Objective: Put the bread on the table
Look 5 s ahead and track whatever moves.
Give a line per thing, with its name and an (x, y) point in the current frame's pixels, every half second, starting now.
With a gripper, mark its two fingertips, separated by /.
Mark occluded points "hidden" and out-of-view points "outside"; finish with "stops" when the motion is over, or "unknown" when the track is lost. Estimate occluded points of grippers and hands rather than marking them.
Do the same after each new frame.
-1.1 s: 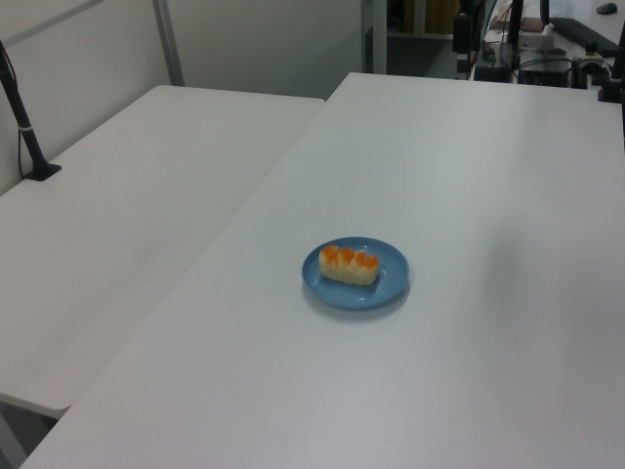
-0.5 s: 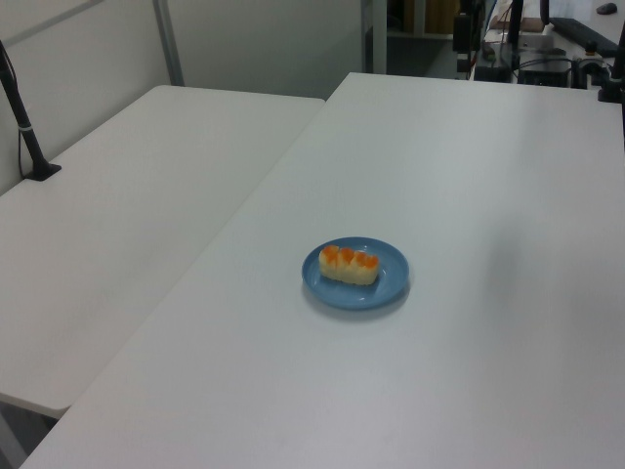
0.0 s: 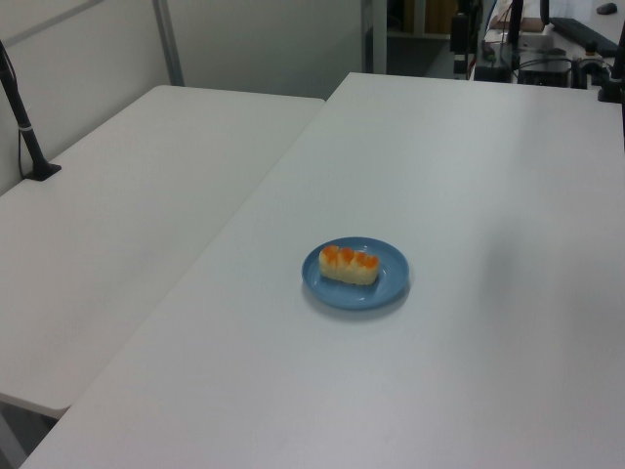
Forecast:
orange-topped bread loaf: (349, 266) (349, 266) (349, 266) (349, 266) (349, 266) (350, 265) (337, 238) (358, 194) (385, 180) (392, 186) (393, 187)
gripper: (471, 54)/(461, 73) (435, 93)/(421, 112) (390, 180)/(372, 203) (376, 233)/(355, 259) (366, 249)/(344, 274) (360, 264)/(344, 282) (343, 246)/(335, 254) (365, 198)/(358, 207) (394, 180)/(389, 190) (399, 176)/(388, 201) (399, 135)/(386, 158)

